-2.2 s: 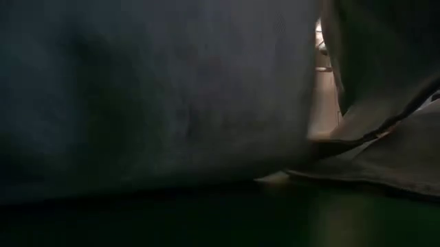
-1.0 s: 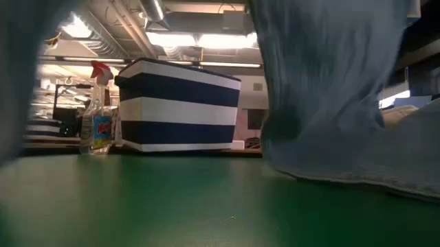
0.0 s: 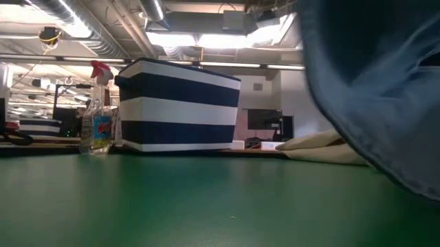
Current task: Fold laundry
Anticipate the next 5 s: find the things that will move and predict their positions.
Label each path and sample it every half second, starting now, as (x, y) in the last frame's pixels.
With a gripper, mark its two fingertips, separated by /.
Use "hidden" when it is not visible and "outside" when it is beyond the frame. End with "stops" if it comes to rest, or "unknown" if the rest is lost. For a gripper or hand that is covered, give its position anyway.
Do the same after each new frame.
light blue jeans: (371, 89) (302, 96) (199, 134) (186, 127) (199, 130) (206, 134) (218, 143) (223, 153) (223, 161) (221, 167) (220, 170)
navy and white striped basket: (180, 107) (180, 107) (180, 107) (180, 107) (180, 107) (180, 107) (180, 107) (182, 107) (186, 108) (193, 110) (195, 111)
left gripper: outside outside outside outside outside outside (150, 45)/(153, 41) (160, 56)/(164, 52) (177, 74)/(181, 71) (179, 87)/(183, 84) (171, 98)/(175, 94)
right gripper: outside outside outside outside outside outside outside outside (303, 110)/(307, 110) (297, 113)/(301, 114) (281, 116)/(284, 117)

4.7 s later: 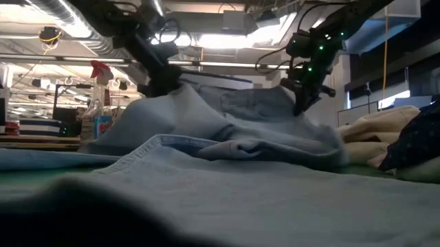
light blue jeans: (220, 168) (220, 172) (217, 175) (217, 178) (217, 178) (217, 178) (221, 171) (248, 139) (275, 131) stops
left gripper: (176, 91)/(180, 88) (168, 102)/(172, 98) (169, 89)/(173, 86) (166, 69)/(171, 66) (122, 82)/(126, 79) (78, 95)/(82, 91) (58, 110)/(64, 106) (79, 89)/(87, 84) (89, 93)/(95, 90) outside outside
right gripper: (294, 115)/(297, 117) (272, 117)/(276, 118) (268, 102)/(280, 104) (250, 82)/(258, 91) (278, 108)/(291, 123) (307, 133)/(324, 154) (296, 168)/(324, 172) outside outside outside outside

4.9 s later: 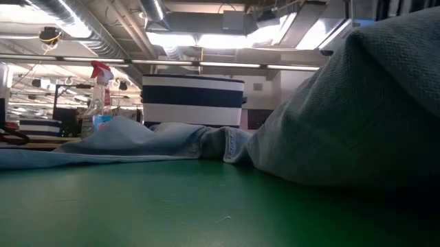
light blue jeans: (275, 134) (275, 134) (275, 134) (272, 133) (254, 132) (239, 130) (229, 126) (232, 128) (234, 128) (235, 129) (241, 134)

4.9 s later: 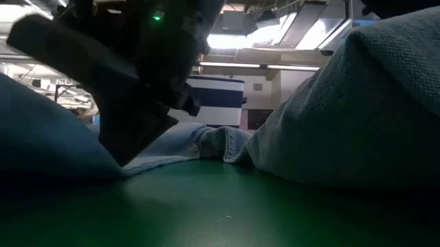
light blue jeans: (241, 134) (241, 134) (241, 134) (240, 135) (237, 132) (253, 135) (261, 136) stops
right gripper: (100, 142)/(122, 167) (96, 140)/(113, 155) (95, 141)/(109, 151) (94, 143)/(108, 152) (80, 151)/(93, 159) (30, 159)/(49, 166) (20, 161)/(44, 166) (18, 161)/(43, 165) (18, 159)/(44, 165) (14, 139)/(34, 144) (2, 92)/(7, 97)

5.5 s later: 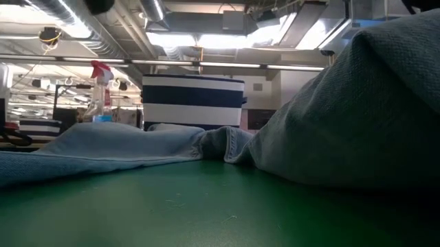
light blue jeans: (261, 136) (259, 137) (258, 139) (256, 138) (251, 138) (244, 140) (237, 142) stops
right gripper: outside outside outside outside outside outside (49, 69)/(72, 81) (39, 87)/(59, 98) (23, 117)/(36, 126) (7, 148)/(14, 154) (4, 148)/(11, 154)

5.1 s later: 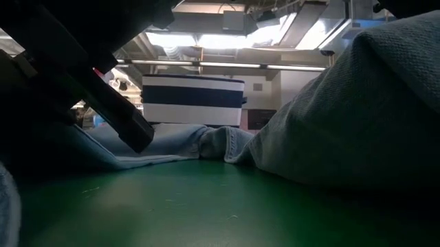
light blue jeans: (237, 141) (249, 140) (261, 139) (261, 139) (261, 140) (264, 141) (265, 142) (265, 154) (260, 159) (255, 163) (251, 166)

